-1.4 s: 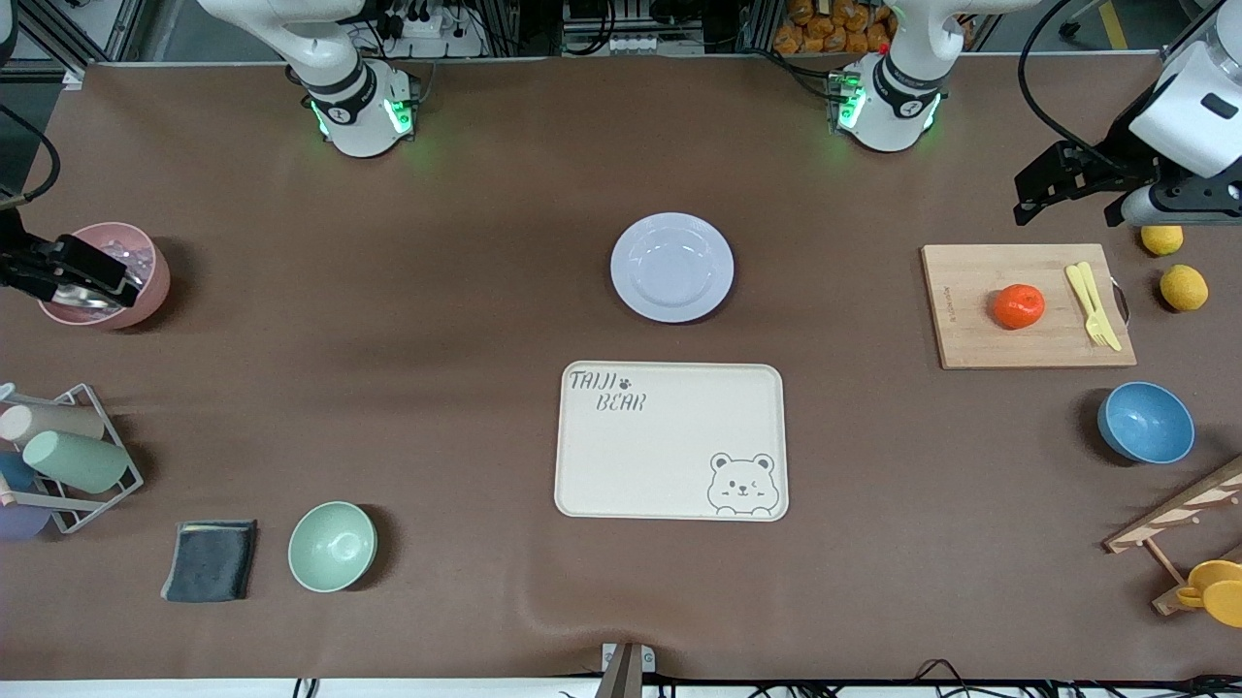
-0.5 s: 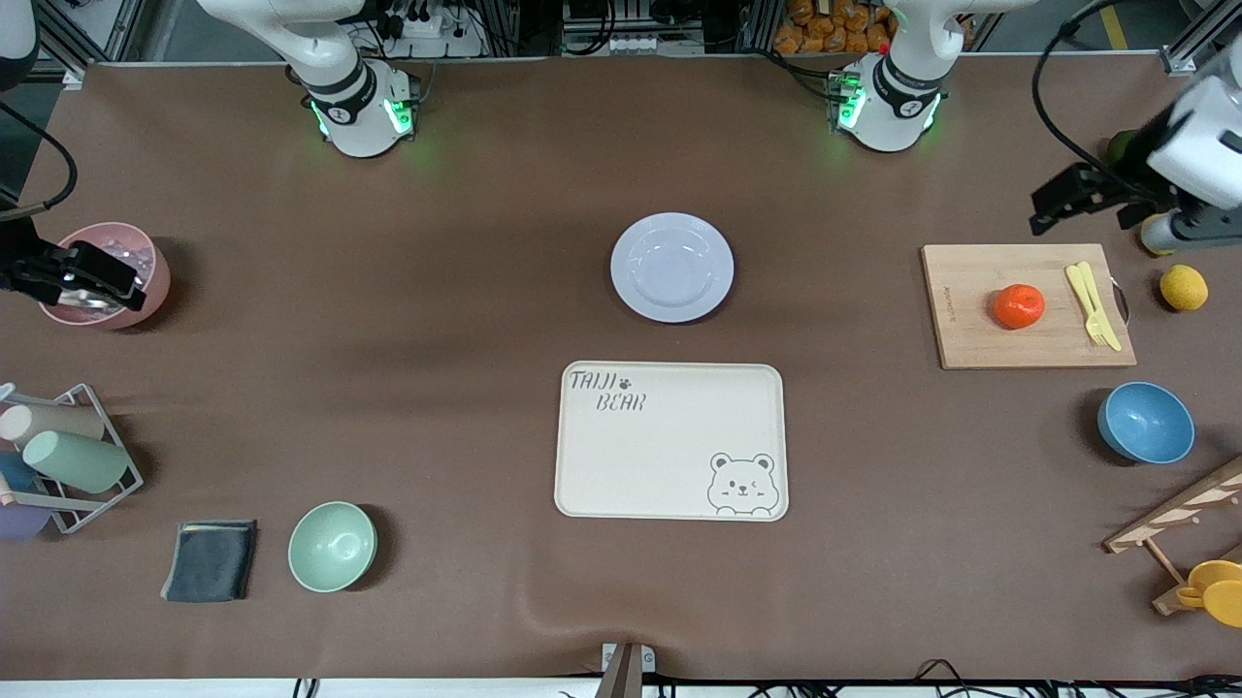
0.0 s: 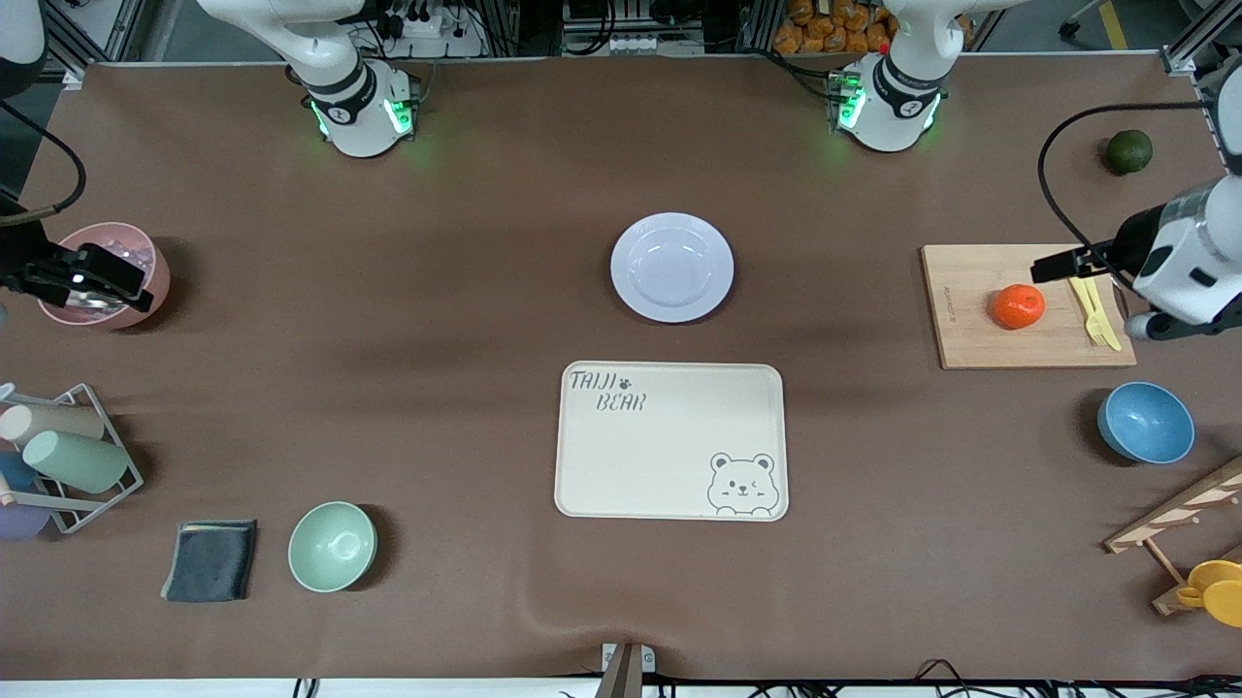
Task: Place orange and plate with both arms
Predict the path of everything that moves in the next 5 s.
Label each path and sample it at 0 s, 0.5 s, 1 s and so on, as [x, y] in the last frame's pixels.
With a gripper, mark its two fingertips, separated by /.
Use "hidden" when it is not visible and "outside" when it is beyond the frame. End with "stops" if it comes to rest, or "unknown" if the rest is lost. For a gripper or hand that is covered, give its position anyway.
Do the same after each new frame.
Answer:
orange fruit: [1017, 306] [1017, 306] [1017, 306] [1017, 306] [1017, 306] [1017, 306] [1033, 305] [1039, 304] [1034, 304] [1021, 318] [970, 330]
robot's left gripper: [1037, 275]/[1105, 261] [1003, 297]/[1064, 284] [1001, 303]/[1058, 289] [1003, 304]/[1059, 291] [1004, 306]/[1058, 295] [997, 310]/[1051, 302] [1017, 304]/[1071, 300] [1015, 304]/[1067, 301] [1012, 307]/[1052, 306] [1005, 321]/[1048, 322] [944, 333]/[989, 327]
robot's right gripper: [68, 300]/[145, 305] [85, 304]/[162, 307] [89, 306]/[166, 309] [101, 308]/[177, 310] [115, 309]/[188, 311] [132, 310]/[199, 312] [161, 312]/[220, 314] [213, 304]/[262, 305] [279, 312]/[316, 315] [353, 308]/[388, 312] [397, 304]/[425, 311]

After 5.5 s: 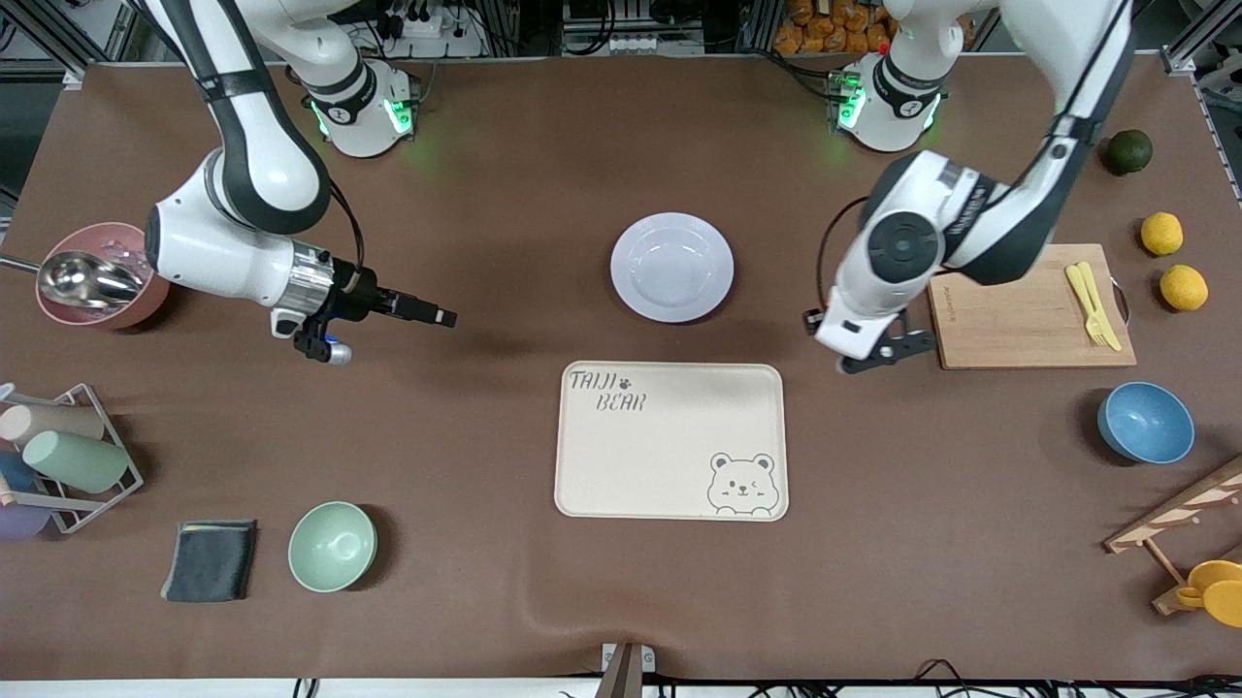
robot's left gripper: [827, 328]/[869, 314] [722, 330]/[760, 313] [656, 302]/[691, 283] [638, 277]/[671, 259] [646, 271]/[678, 252] [644, 272]/[686, 247] [695, 311]/[744, 282] [836, 374]/[890, 345] [892, 385]/[953, 360] [950, 356]/[1021, 342] [1001, 280]/[1080, 280]
robot's right gripper: [424, 312]/[454, 320] [453, 319]/[477, 322] [469, 318]/[493, 319] [479, 314]/[502, 309] [479, 314]/[503, 309] [480, 314]/[504, 308] [516, 314]/[539, 306] [545, 309]/[565, 302] [587, 292]/[604, 285] [607, 287]/[620, 281] [619, 277]/[631, 272]

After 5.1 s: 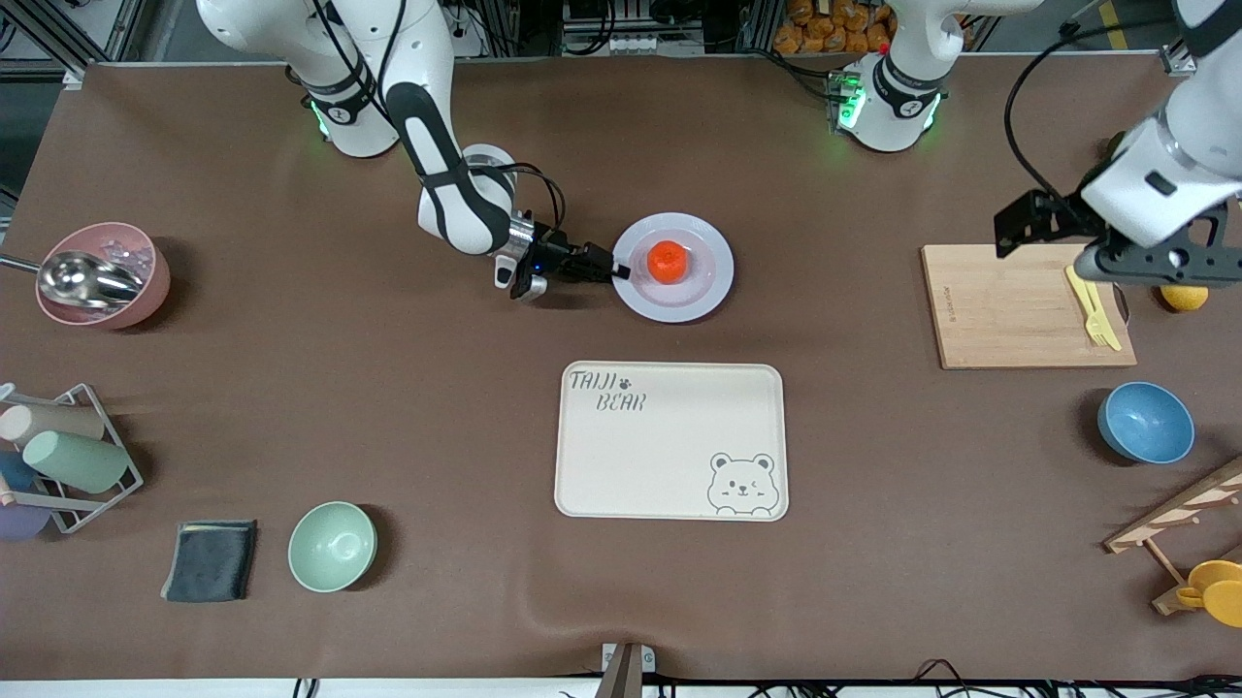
orange fruit: [668, 262] [672, 263] [694, 280] [707, 299] [693, 361] [679, 413] [684, 428] [688, 443] stops
white plate: [671, 268] [674, 268] [682, 270] [695, 284] [683, 342] [670, 392] [675, 408] [680, 424] stops
robot's left gripper: [1001, 253]/[1082, 257] [1004, 225]/[1087, 237] [1021, 218]/[1107, 220] [993, 216]/[1077, 212] [996, 216]/[1079, 211] [975, 201]/[1059, 199] [963, 195]/[1050, 197] [992, 199]/[1077, 204] stops
robot's right gripper: [620, 278]/[630, 273] [625, 277]/[628, 276] [634, 277]/[635, 277] [646, 284]/[646, 284] [626, 337]/[627, 336] [615, 401]/[616, 401] [614, 425]/[615, 425] [629, 418]/[630, 418] [618, 422]/[626, 423] [609, 425]/[617, 427] [600, 430]/[611, 436]

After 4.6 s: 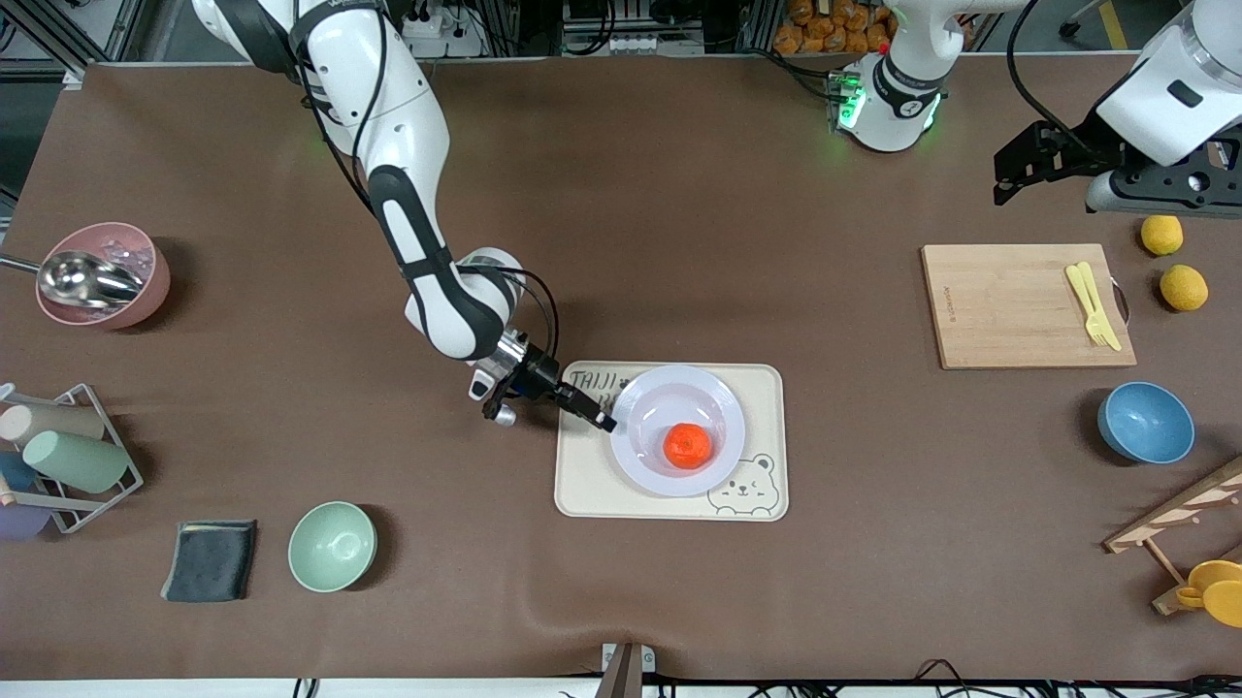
robot's left gripper: [999, 199]/[1083, 205] [999, 199]/[1082, 206] [1001, 200]/[1084, 206] [1002, 201]/[1086, 206] [1006, 202]/[1089, 207] [1010, 204]/[1093, 208] [1013, 205]/[1096, 209] [1013, 205]/[1096, 209] [1016, 206]/[1099, 209] stops
robot's right gripper: [606, 424]/[615, 428] [592, 434]/[604, 442] [537, 457]/[550, 466] [446, 461]/[455, 470] [337, 445]/[347, 452] [253, 397]/[300, 399] [186, 365]/[250, 361] [152, 335]/[217, 331] [72, 281]/[144, 277] [95, 282]/[167, 279] [98, 284]/[170, 282]

